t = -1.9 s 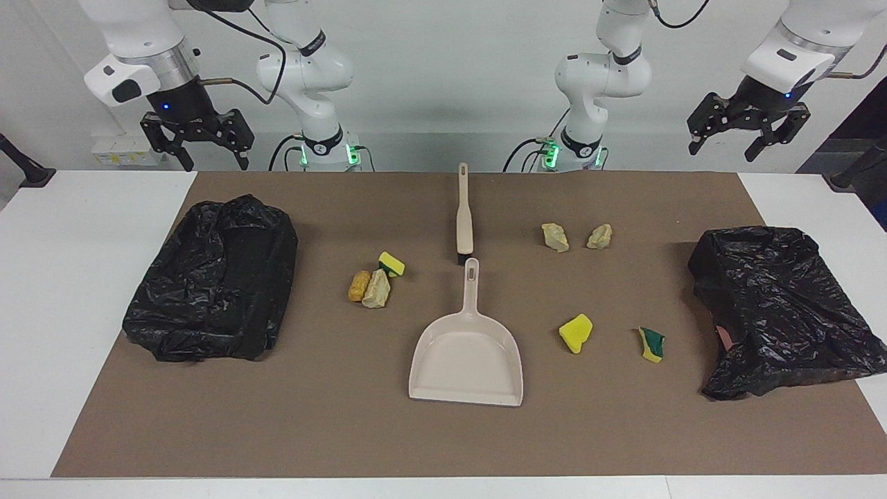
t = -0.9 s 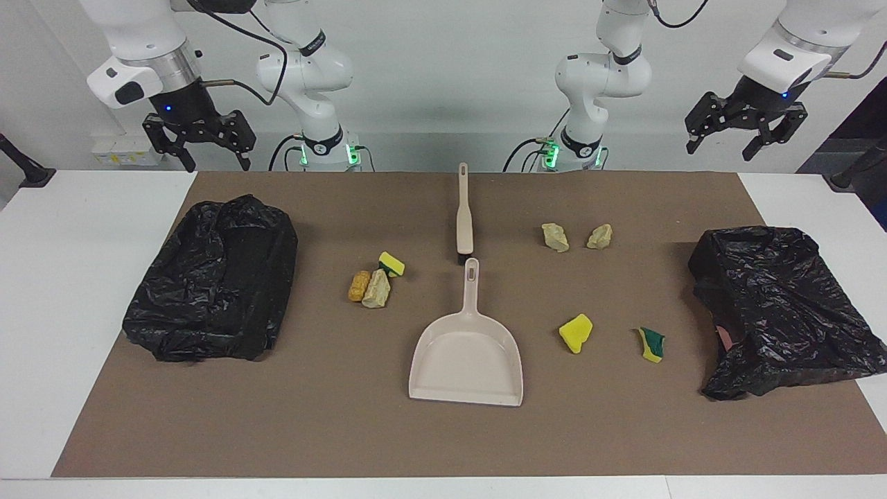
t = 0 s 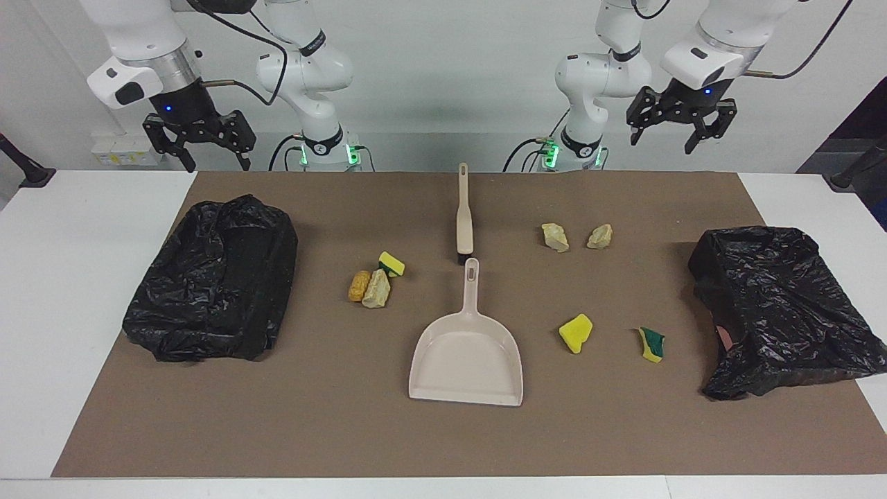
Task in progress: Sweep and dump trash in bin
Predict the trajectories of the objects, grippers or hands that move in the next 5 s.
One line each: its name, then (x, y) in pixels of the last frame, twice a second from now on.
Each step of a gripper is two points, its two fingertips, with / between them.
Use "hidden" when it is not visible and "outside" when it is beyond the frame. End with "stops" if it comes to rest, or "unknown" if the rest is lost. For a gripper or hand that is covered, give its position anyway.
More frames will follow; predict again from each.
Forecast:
beige hand brush: (464, 218) (464, 218) (464, 218) (464, 218) (464, 218) (466, 223) (505, 234) (602, 272) (679, 316) (675, 320) (629, 314)
green-topped yellow sponge piece: (651, 344) (651, 344) (651, 344) (651, 344) (651, 344) (651, 344) (651, 344) (651, 344) (651, 344) (651, 344) (604, 338)
robot's left gripper: (636, 142)/(686, 150) (546, 159)/(589, 163) (487, 180)/(524, 186) (452, 189)/(485, 194) (450, 190)/(478, 194) (460, 193)/(469, 194) (503, 203)/(513, 205) (591, 233)/(602, 233) (666, 275)/(678, 275) (662, 281)/(673, 281) (607, 275)/(618, 277)
robot's right gripper: (195, 169)/(245, 168) (196, 170)/(246, 169) (197, 172)/(247, 170) (197, 172)/(248, 170) (198, 172)/(249, 171) (199, 172)/(249, 171) (234, 175)/(284, 172) (352, 216)/(396, 220) (434, 268)/(474, 272) (444, 289)/(483, 291) (460, 291)/(475, 291)

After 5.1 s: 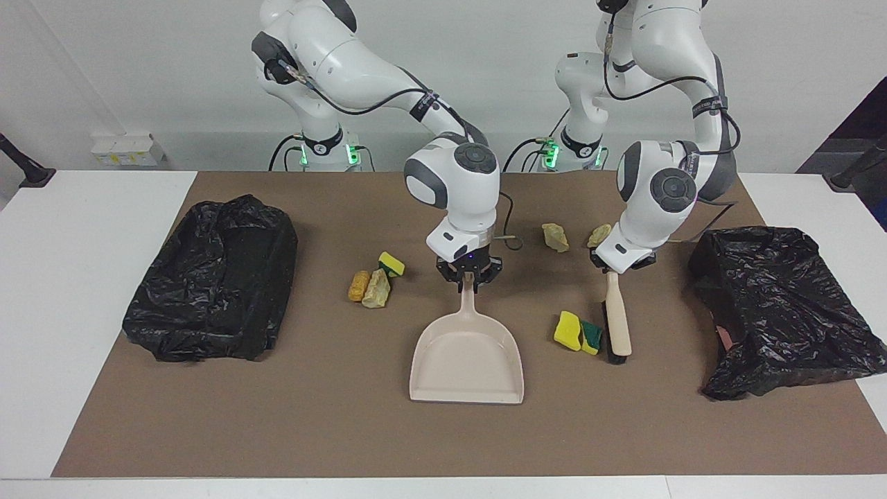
beige hand brush: (615, 312) (641, 265) (639, 229) (620, 197) (592, 200) (583, 222) (585, 259) (591, 269) (603, 249) (581, 253) (540, 254)
beige dustpan: (467, 349) (482, 340) (489, 296) (500, 295) stops
croissant piece: (599, 237) (599, 237) (599, 237) (599, 237) (596, 241) (595, 248) (595, 270) (595, 273) (595, 274) (570, 286) (522, 290)
robot's left gripper: (605, 271)/(616, 272) (619, 231)/(629, 228) (610, 201)/(619, 195) (591, 175)/(599, 168) (550, 176)/(556, 169) (547, 208)/(552, 201) (545, 247)/(549, 240) (562, 248)/(569, 242) (579, 219)/(587, 214) (558, 229)/(566, 225) (518, 221)/(528, 221)
robot's right gripper: (461, 291)/(474, 292) (450, 281)/(462, 277) (435, 265)/(441, 256) (446, 273)/(451, 263) stops

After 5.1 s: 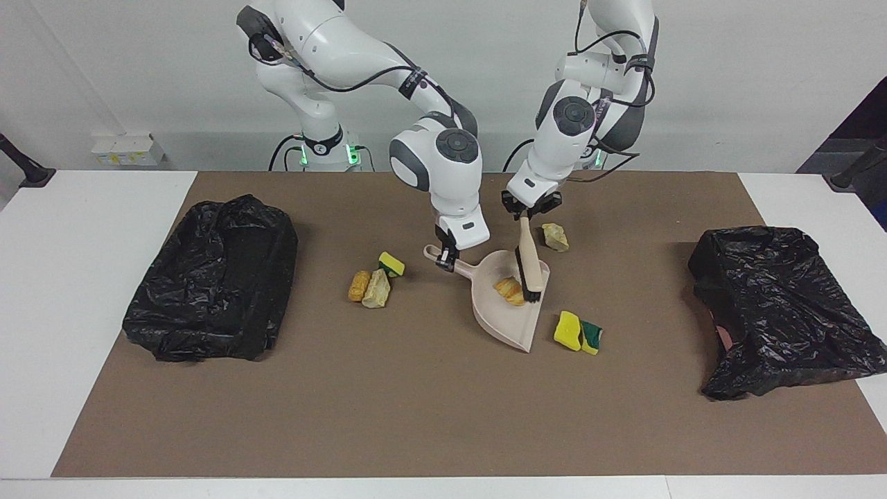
beige hand brush: (528, 254) (591, 281) (635, 319) (615, 319) (550, 276) (570, 248) (583, 218) (568, 211) (543, 216) (534, 213) (531, 203)
beige dustpan: (503, 294) (503, 294) (504, 295) (504, 295) (504, 295) (500, 292) (482, 265) (480, 246) (494, 247) stops
yellow sponge piece: (567, 330) (567, 330) (567, 330) (567, 330) (502, 313) (498, 312) (486, 285) (486, 265) (499, 265) stops
green-topped yellow sponge piece: (590, 337) (590, 337) (590, 337) (589, 337) (518, 305) (508, 300) (493, 273) (493, 253) (506, 252) stops
croissant piece: (509, 290) (510, 290) (511, 291) (511, 291) (496, 284) (489, 281) (472, 258) (471, 240) (484, 241) stops
croissant piece: (554, 237) (554, 237) (554, 237) (554, 237) hidden (554, 237) (554, 237) (550, 238) (541, 240) (531, 240) (522, 238)
robot's left gripper: (516, 218)/(526, 219) (587, 242)/(597, 245) (636, 283)/(647, 286) (617, 280)/(628, 283) (558, 240)/(567, 245) (565, 209)/(576, 210) (558, 183)/(567, 179) (542, 184)/(549, 179) (524, 187)/(532, 185) (513, 183)/(522, 182) (504, 156)/(514, 157)
robot's right gripper: (449, 271)/(454, 261) (449, 271)/(454, 261) (451, 272)/(455, 262) (451, 272)/(455, 263) (451, 272)/(455, 263) (450, 273)/(454, 263) (422, 252)/(422, 242) (433, 239)/(434, 229) (443, 240)/(444, 231) stops

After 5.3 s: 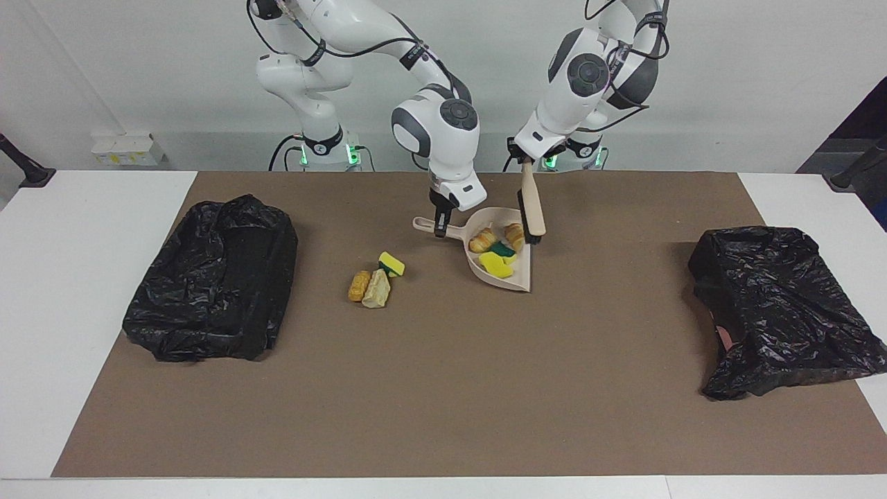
beige hand brush: (529, 197) (531, 204) (508, 200) (475, 185) stops
beige dustpan: (491, 245) (444, 246) (365, 247) (246, 236) (194, 226) (187, 216) (178, 206) (174, 189) (192, 180) (278, 200) (380, 244)
yellow sponge piece: (495, 265) (444, 266) (360, 269) (236, 261) (196, 253) (214, 246) (219, 236) (233, 250) stops
green-topped yellow sponge piece: (503, 252) (456, 253) (376, 254) (254, 247) (212, 243) (234, 243) (241, 248) (250, 260) stops
croissant piece: (482, 240) (434, 239) (355, 237) (237, 228) (193, 221) (219, 222) (238, 226) (238, 231) stops
croissant piece: (516, 237) (471, 236) (397, 234) (280, 230) (243, 231) (264, 238) stops
robot's left gripper: (520, 162)/(529, 162) (529, 173)/(539, 173) (496, 172)/(505, 172) (465, 159)/(474, 159) (465, 163)/(474, 162) (463, 164)/(479, 164) (466, 180)/(501, 181) (554, 193)/(598, 196) (640, 165)/(690, 172) (671, 152)/(723, 157) (671, 148)/(724, 154)
robot's right gripper: (440, 237)/(442, 227) (402, 229)/(406, 220) (294, 226)/(300, 215) (173, 217)/(180, 206) (114, 204)/(120, 192) (123, 198)/(124, 185) (115, 185)/(116, 172) (117, 166)/(117, 153) (123, 149)/(126, 137) (220, 146)/(230, 139) (342, 180)/(355, 177)

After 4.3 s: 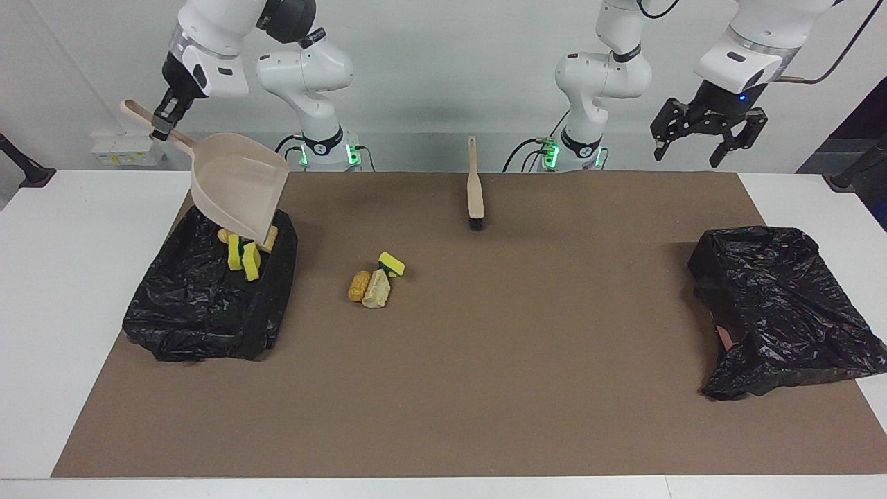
beige dustpan: (230, 179) (332, 223) (426, 271) (486, 316) (505, 335) stops
robot's left gripper: (661, 157)/(713, 162) (672, 153)/(724, 158) (671, 146)/(724, 152) (674, 144)/(727, 149) (675, 144)/(727, 149) (674, 144)/(727, 149) (674, 144)/(726, 149) (632, 183)/(682, 187) (527, 242)/(569, 245) (491, 279)/(529, 278) (484, 277)/(521, 277)
robot's right gripper: (160, 137)/(168, 128) (286, 159)/(298, 154) (405, 213)/(419, 211) (483, 261)/(497, 260) (491, 279)/(504, 278) (474, 267)/(512, 264) (462, 193)/(501, 190) (455, 162)/(488, 157) (458, 171)/(489, 167) (461, 172)/(482, 170) (468, 170)/(476, 169)

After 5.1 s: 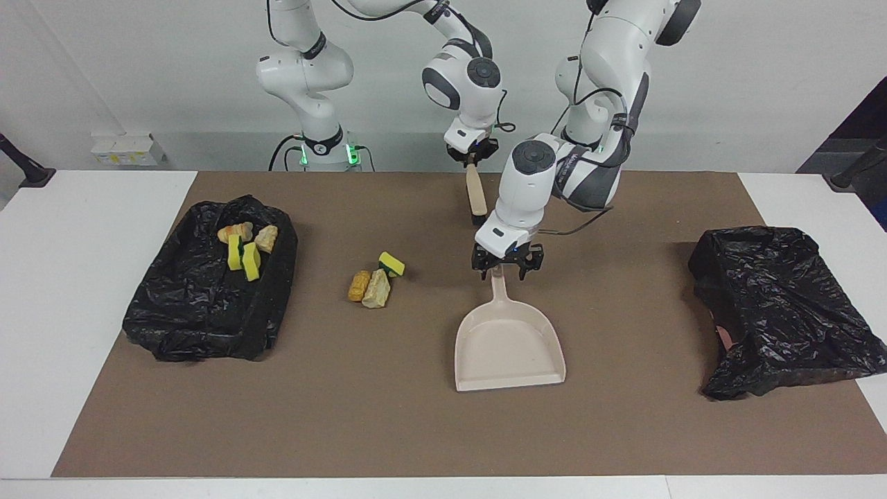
beige hand brush: (474, 184) (426, 186) (354, 235) (345, 256) (364, 262) (406, 251) (427, 241) (416, 207) (456, 192) (472, 203) (467, 208)
beige dustpan: (507, 337) (500, 337) (492, 323) (479, 295) (463, 271) (464, 269) (468, 269) (499, 273) (568, 257) (693, 241) (786, 241)
yellow and green sponge piece: (391, 265) (391, 265) (391, 265) (394, 264) (410, 260) (434, 246) (452, 245) (479, 253) (545, 235) (666, 221) (747, 225)
golden bread roll piece: (359, 286) (359, 286) (359, 286) (363, 284) (384, 280) (427, 269) (457, 265) (493, 268) (560, 251) (685, 236) (769, 236)
pale-sided bread piece: (376, 288) (376, 288) (376, 288) (379, 288) (401, 285) (444, 276) (473, 281) (508, 286) (578, 271) (707, 255) (801, 252)
robot's left gripper: (484, 278)/(519, 278) (489, 279)/(504, 279) (510, 266)/(522, 270) (529, 252)/(536, 262) (514, 241)/(518, 251) (514, 241)/(518, 251) (518, 246)/(522, 256) (547, 256)/(550, 267) (631, 235)/(636, 246) (755, 211)/(765, 222) (867, 200)/(879, 210)
robot's right gripper: (466, 167)/(474, 166) (417, 162)/(426, 162) (346, 207)/(357, 207) (315, 240)/(326, 239) (353, 239)/(362, 238) (414, 226)/(423, 223) (420, 217)/(429, 215) (405, 179)/(416, 179) (451, 168)/(460, 168) (467, 181)/(475, 181) (461, 187)/(470, 187)

